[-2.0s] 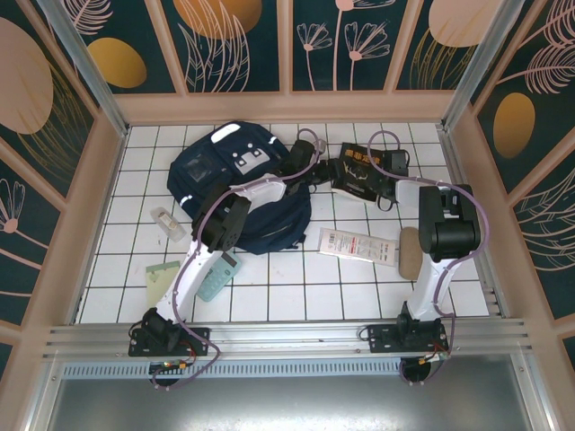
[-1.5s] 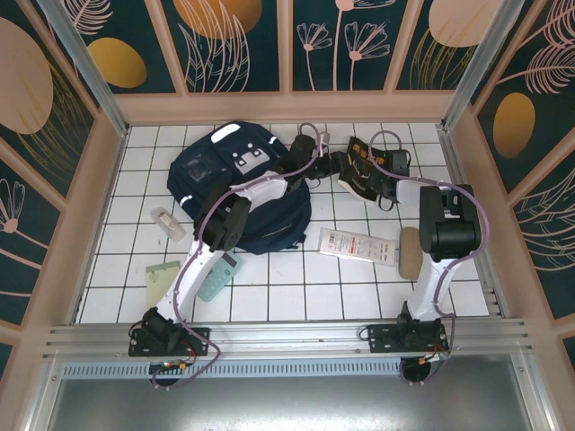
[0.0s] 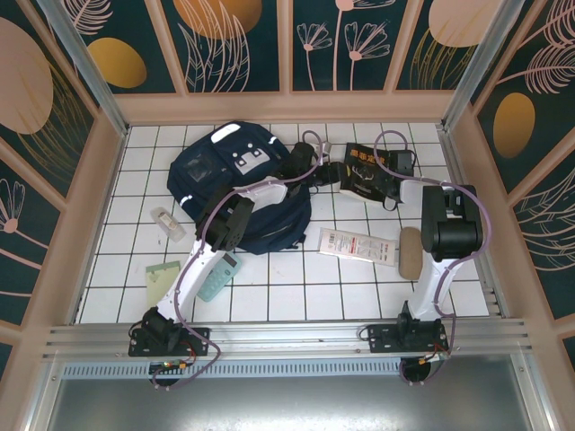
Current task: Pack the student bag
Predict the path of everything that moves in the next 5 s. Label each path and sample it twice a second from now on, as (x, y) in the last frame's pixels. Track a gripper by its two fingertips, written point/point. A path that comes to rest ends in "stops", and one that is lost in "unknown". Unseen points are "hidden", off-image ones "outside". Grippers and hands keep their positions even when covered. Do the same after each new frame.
black book with orange title: (370, 174) (371, 173) (371, 173) (369, 174) (370, 173) (371, 172) (371, 167) (368, 159) (366, 151) stops
robot's left gripper: (341, 174)/(349, 172) (343, 171)/(351, 168) (344, 168)/(350, 164) (339, 173)/(346, 165) (342, 171)/(352, 169) (353, 178)/(359, 175) (360, 187)/(367, 184) (356, 191)/(359, 190) (355, 175)/(357, 174) stops
robot's right gripper: (377, 179)/(384, 184) (377, 179)/(384, 184) (376, 179)/(383, 184) (376, 179)/(383, 184) (376, 179)/(384, 184) (378, 179)/(385, 184) (376, 179)/(383, 184) (378, 172)/(390, 182) (376, 160)/(386, 173) (380, 153)/(383, 162) (373, 156)/(374, 161)

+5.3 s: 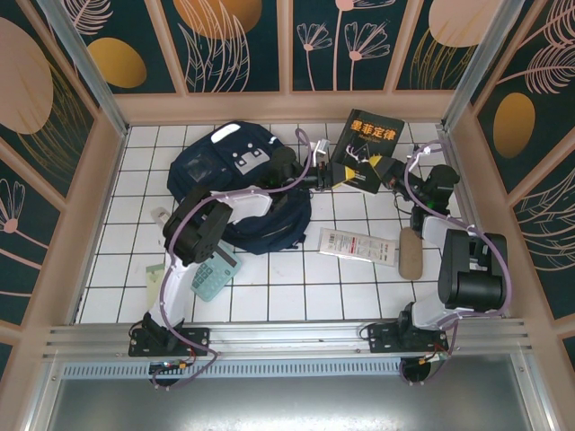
black book with orange title: (367, 151) (363, 156) (368, 166) (373, 175) (373, 177) (367, 176) (324, 175) (283, 174) hidden hidden (265, 174)
navy blue backpack: (241, 187) (241, 187) (241, 187) (241, 187) (241, 187) (249, 182) (253, 181) (257, 181) (261, 183) stops
robot's left gripper: (351, 176)/(353, 174) (303, 155)/(318, 156) (286, 190)/(298, 193) (281, 212)/(294, 217) (287, 218)/(287, 219) (292, 174)/(293, 174) (289, 155)/(290, 155) (294, 148)/(294, 148) stops
robot's right gripper: (371, 159)/(371, 160) (368, 163)/(369, 164) (372, 178)/(373, 179) (375, 182)/(377, 184) (375, 183)/(377, 185) (372, 183)/(373, 184) (324, 190)/(326, 191) (281, 174)/(283, 176) (264, 160)/(271, 172) (275, 167)/(288, 178) (282, 176)/(285, 178)

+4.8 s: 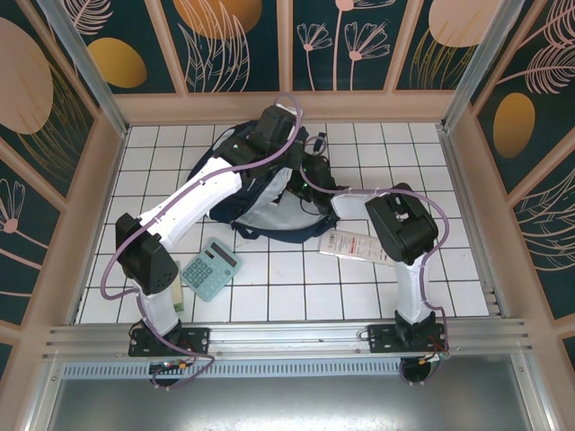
robot's left gripper: (295, 146)/(296, 146) (293, 143)/(294, 143) (294, 146)/(295, 146) (291, 152)/(292, 152) (292, 153)/(293, 153) (284, 144)/(284, 144) (281, 139)/(281, 139) stops
robot's right gripper: (284, 177)/(289, 181) (270, 169)/(274, 172) (279, 170)/(290, 177) (311, 180)/(326, 188) (337, 201)/(355, 207) (282, 236)/(296, 232) (237, 247)/(246, 243) (228, 248)/(235, 245) (226, 247)/(232, 245) (226, 247)/(230, 245) (233, 246)/(234, 246)

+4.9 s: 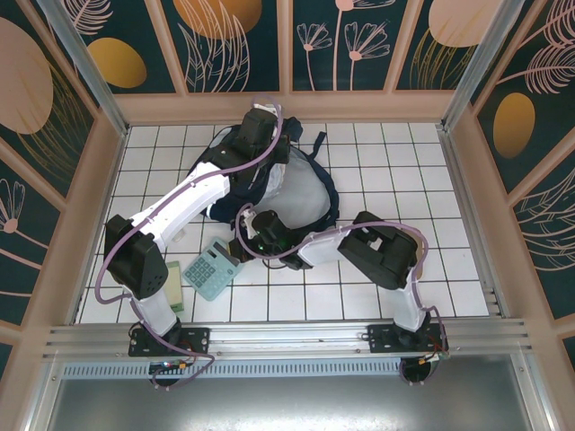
teal calculator: (213, 268) (233, 257) (262, 232) (292, 208) (306, 187) (298, 181) (292, 179) (291, 182) (292, 183) hidden hidden
robot's left gripper: (281, 139)/(281, 139) (279, 139)/(280, 139) (277, 136)/(278, 136) (277, 136)/(277, 136) (277, 137)/(278, 137) (277, 137)/(278, 137) (272, 138)/(272, 138) (268, 144)/(268, 144) (266, 151)/(286, 152) (214, 162)/(248, 155) (154, 222)/(180, 199)
robot's right gripper: (229, 246)/(231, 246) (251, 235)/(252, 235) (297, 209)/(297, 209) (334, 192)/(335, 192) (330, 180)/(330, 180) (307, 167)/(316, 174) (312, 160)/(328, 170) (329, 181)/(348, 189) (341, 189)/(360, 196) (331, 191)/(351, 195) (322, 197)/(342, 200)

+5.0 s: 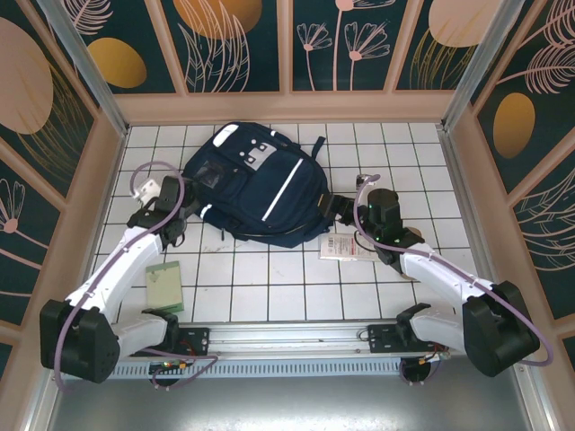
green notepad: (164, 288) (164, 288) (169, 286) (181, 283) (194, 280) (213, 279) (232, 280) (236, 281) (236, 281) (232, 278) (238, 277)
robot's left gripper: (155, 220)/(181, 198) (136, 276)/(150, 245) (149, 284)/(160, 253) (171, 264)/(178, 236) (166, 277)/(176, 247) (190, 274)/(202, 249) (225, 263)/(241, 242) (211, 252)/(232, 232) (204, 263)/(227, 244) (209, 277)/(230, 260) (220, 275)/(237, 258)
robot's right gripper: (322, 197)/(342, 200) (322, 197)/(342, 200) (322, 198)/(342, 201) (321, 199)/(340, 202) (317, 201)/(337, 203) (317, 201)/(337, 203) (317, 201)/(336, 203) (287, 236)/(290, 234) (266, 275)/(267, 275) (259, 262)/(259, 262) (255, 240)/(255, 240)

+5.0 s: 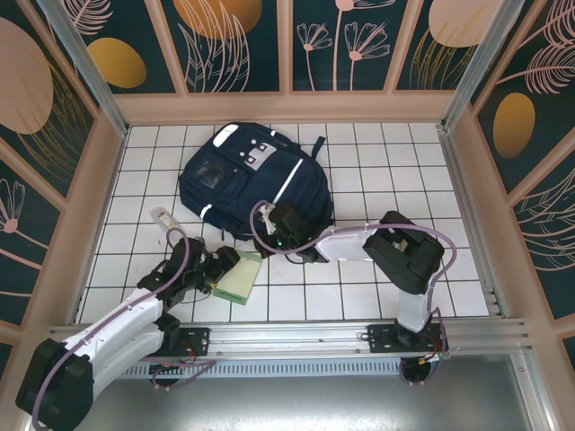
green notepad: (238, 277) (238, 277) (241, 269) (247, 267) (246, 267) (243, 267) (242, 266) (251, 266) (272, 262) (313, 217) (352, 197)
robot's left gripper: (220, 275)/(237, 258) (214, 279)/(234, 264) (228, 281)/(243, 267) (226, 271)/(242, 255) (211, 262)/(234, 246) (192, 240)/(217, 223) (192, 243)/(218, 225) (193, 244)/(218, 226) (198, 240)/(224, 225) (213, 224)/(238, 214) (254, 204)/(273, 202)
robot's right gripper: (255, 240)/(255, 240) (264, 269)/(264, 269) (254, 249)/(254, 249) (264, 246)/(269, 243) (254, 273)/(278, 259) (243, 289)/(268, 269) (240, 287)/(265, 267) (246, 284)/(269, 267) (265, 270)/(290, 255) (307, 233)/(336, 227) (341, 215)/(370, 216)

